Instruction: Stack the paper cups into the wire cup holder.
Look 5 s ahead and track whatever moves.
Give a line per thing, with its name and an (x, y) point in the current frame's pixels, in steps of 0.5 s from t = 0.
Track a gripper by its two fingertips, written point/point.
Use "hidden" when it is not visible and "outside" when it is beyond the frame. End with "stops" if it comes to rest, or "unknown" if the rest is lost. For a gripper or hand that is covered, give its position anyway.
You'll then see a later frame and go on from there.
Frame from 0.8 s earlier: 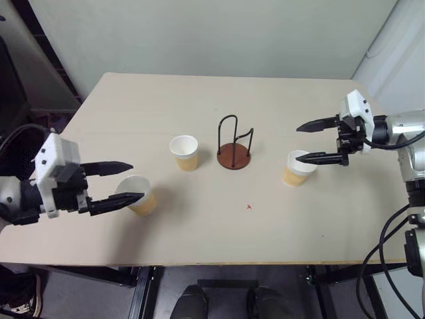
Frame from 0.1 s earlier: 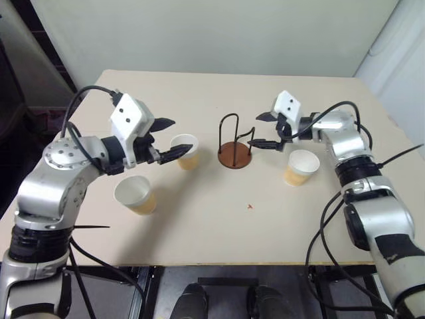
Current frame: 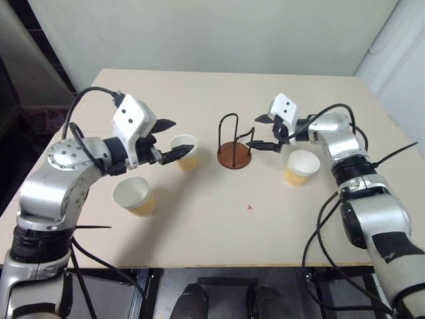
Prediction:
wire cup holder with wooden base: (234, 145) (234, 145) (240, 169) (248, 199) (252, 201) (249, 199) (249, 199) (248, 200) (246, 200) (243, 200) (239, 200)
paper cup: (301, 167) (301, 167) (301, 167) (296, 166) (299, 167) (296, 166) (293, 167) (277, 166) (260, 165) (247, 188) (239, 198)
paper cup: (135, 196) (135, 196) (136, 195) (133, 194) (135, 194) (133, 194) (133, 194) (132, 195) (130, 197) (124, 200) (119, 201)
paper cup: (185, 152) (185, 152) (185, 152) (182, 152) (184, 151) (182, 152) (182, 152) (180, 152) (178, 153) (173, 154) (168, 154)
left gripper: (177, 124)/(195, 146) (175, 128)/(193, 153) (177, 150)/(188, 179) (189, 172)/(192, 204) (187, 169)/(190, 202) (191, 156)/(198, 186) (189, 161)/(196, 193) (175, 161)/(183, 192) (161, 160)/(170, 191) (126, 167)/(132, 200) (110, 192)/(110, 226)
right gripper: (254, 120)/(246, 144) (244, 130)/(240, 137) (248, 155)/(248, 159) (258, 182)/(258, 187) (272, 183)/(279, 217) (293, 156)/(294, 183) (288, 171)/(286, 179) (277, 170)/(273, 179) (265, 169)/(260, 180) (251, 140)/(255, 172) (224, 129)/(233, 173)

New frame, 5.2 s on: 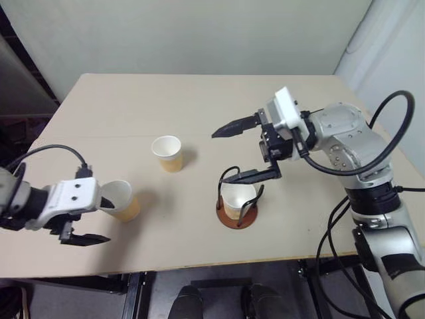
paper cup: (118, 201) (151, 173) (193, 138) (235, 157) (243, 174) (243, 191) (241, 195) stops
paper cup: (167, 154) (168, 154) (170, 155) (173, 155) (173, 155) (173, 155) (171, 156) (173, 156) (190, 144) (243, 131) (245, 176)
left gripper: (115, 207)/(111, 239) (146, 179)/(146, 203) (183, 144)/(186, 157) (227, 163)/(228, 170) (235, 181)/(234, 186) (247, 167)/(233, 189) (185, 142)/(180, 167) (177, 154)/(175, 173) (189, 146)/(193, 154) (235, 136)/(239, 149) (243, 177)/(237, 190)
right gripper: (211, 136)/(221, 181) (251, 130)/(258, 175) (300, 122)/(303, 167) (307, 125)/(307, 171) (307, 126)/(306, 172) (303, 128)/(302, 174) (269, 124)/(265, 162) (263, 128)/(259, 167) (278, 131)/(274, 171) (313, 130)/(308, 173) (318, 134)/(313, 178)

